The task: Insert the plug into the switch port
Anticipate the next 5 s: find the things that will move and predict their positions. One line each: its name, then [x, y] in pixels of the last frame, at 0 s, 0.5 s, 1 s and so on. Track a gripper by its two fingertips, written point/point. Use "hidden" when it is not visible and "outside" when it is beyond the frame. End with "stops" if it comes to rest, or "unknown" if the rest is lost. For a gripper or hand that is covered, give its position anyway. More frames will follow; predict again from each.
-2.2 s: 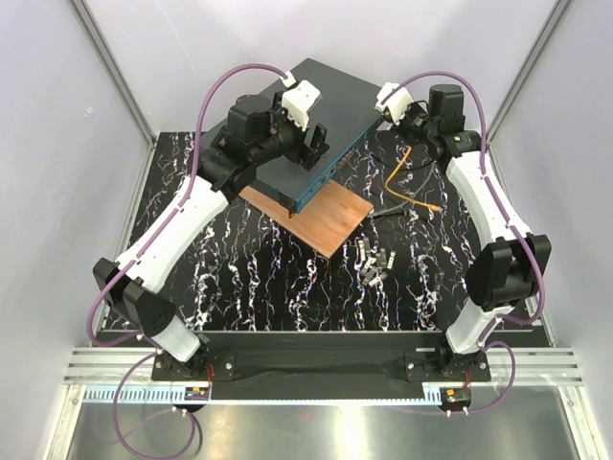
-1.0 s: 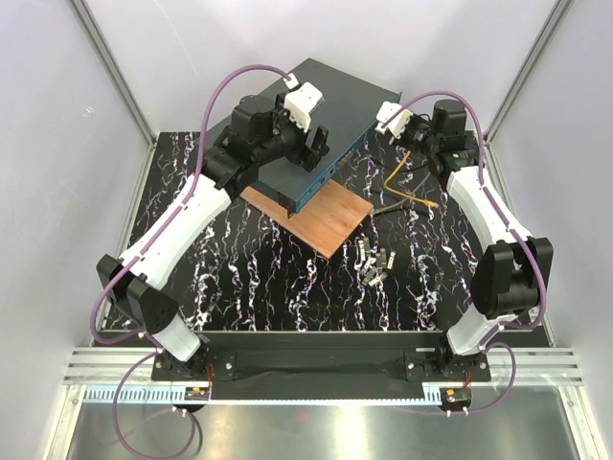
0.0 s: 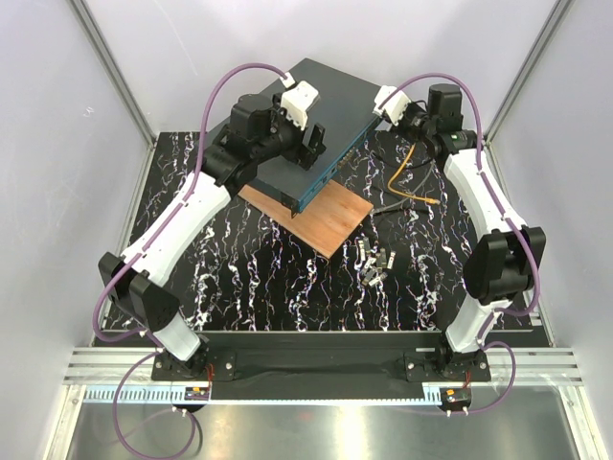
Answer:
robot's right gripper: [396, 121]/[396, 121] [395, 119]/[395, 119] [394, 120]/[394, 120] [394, 119]/[394, 119] [391, 124]/[395, 117] [386, 136]/[397, 119] [386, 139]/[399, 118] [399, 128]/[414, 106] [415, 120]/[428, 99] [408, 135]/[414, 123] [408, 133]/[413, 122]

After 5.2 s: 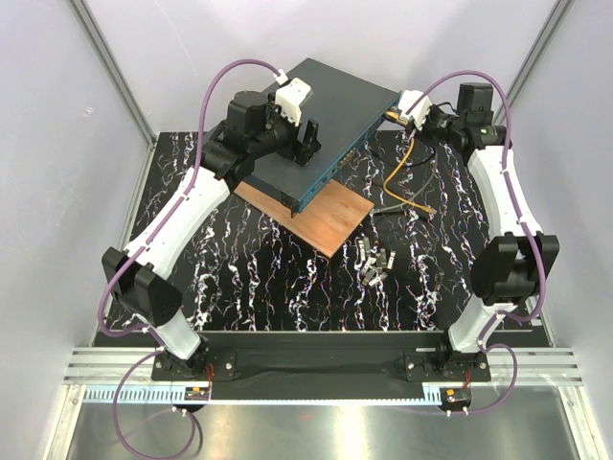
orange network cable: [404, 167] [404, 167] [404, 167] [403, 166] [403, 165] [402, 165] [401, 163] [400, 162] [390, 161] [394, 164] [395, 164]
black network cable: [409, 145] [409, 147] [408, 144] [405, 140] [406, 141] [405, 141] [403, 134] [403, 134] [401, 132] [405, 140] [405, 141]
robot's left gripper: [296, 128]/[319, 145] [296, 128]/[319, 145] [296, 128]/[319, 145] [295, 127]/[318, 144] [295, 128]/[318, 144] [294, 127]/[317, 144] [290, 125]/[314, 142] [288, 124]/[311, 140] stops
robot's right gripper: [408, 131]/[412, 124] [408, 126]/[408, 126] [408, 123]/[408, 123] [407, 123]/[407, 123] [406, 125]/[406, 125] [405, 122]/[405, 122] [403, 120]/[403, 120] [403, 119]/[403, 119] [399, 124]/[400, 124] [379, 121]/[393, 101] [392, 149]/[400, 129]

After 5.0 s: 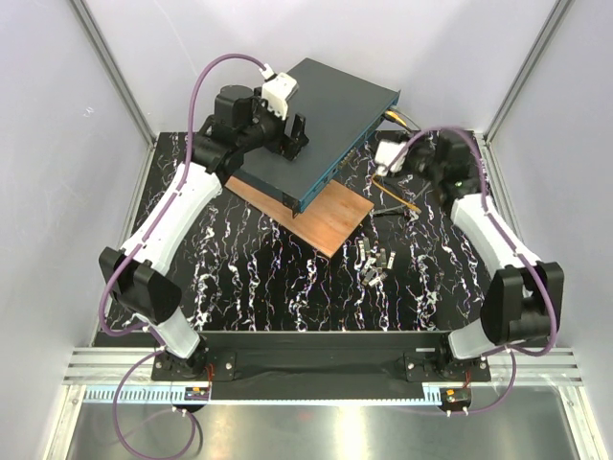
orange network cable: [395, 164] [394, 164] [393, 163] [393, 163] [392, 162] [392, 162] [392, 159] [393, 150] stops
robot's left gripper: [283, 123]/[307, 139] [278, 107]/[303, 123] [281, 108]/[304, 124] [286, 112]/[308, 125] [287, 114]/[310, 126] [287, 114]/[310, 125] [281, 117]/[305, 125] [262, 110]/[286, 114] [229, 96]/[254, 98] [288, 136]/[306, 166] [313, 155]/[332, 188]
robot's right gripper: [390, 152]/[397, 133] [387, 133]/[391, 120] [391, 128]/[395, 116] [395, 125]/[399, 116] [394, 124]/[396, 119] [393, 119]/[393, 119] [392, 117]/[392, 117] [391, 109]/[391, 109] stops

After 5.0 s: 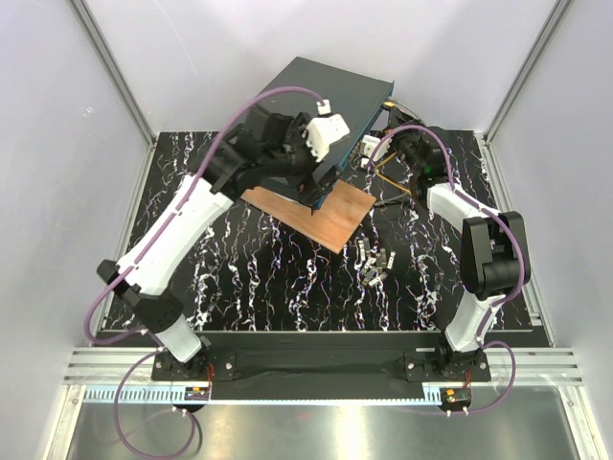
orange network cable: [393, 150] [394, 150] [395, 146] [397, 142] [397, 143] [397, 141] stops
grey network cable: [415, 155] [415, 154] [415, 150] [416, 145] stops
robot's left gripper: [312, 156]/[331, 189] [319, 160]/[336, 183] [324, 159]/[339, 179] [330, 155]/[344, 172] [329, 156]/[343, 173] [330, 155]/[344, 171] [331, 154]/[345, 170] stops
robot's right gripper: [391, 109]/[391, 109] [390, 107]/[390, 107] [390, 105]/[390, 105] [388, 99]/[388, 99] [389, 99]/[389, 99] [388, 98]/[388, 98] stops

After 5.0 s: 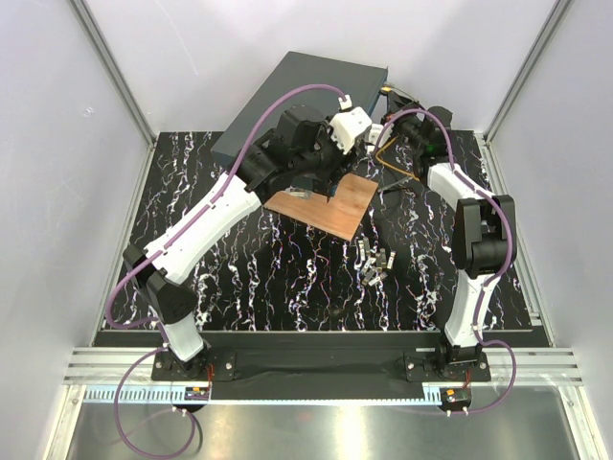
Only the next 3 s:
robot's left gripper: [335, 152]/[347, 167] [334, 153]/[346, 169] [329, 152]/[343, 169] [328, 152]/[342, 169] [319, 148]/[341, 171] [290, 151]/[315, 179] [231, 157]/[261, 168]
robot's right gripper: [386, 95]/[386, 95] [388, 98]/[388, 98] [385, 102]/[386, 99] [380, 118]/[382, 110] [401, 146]/[410, 119] [417, 169]/[440, 141] [413, 189]/[444, 175]

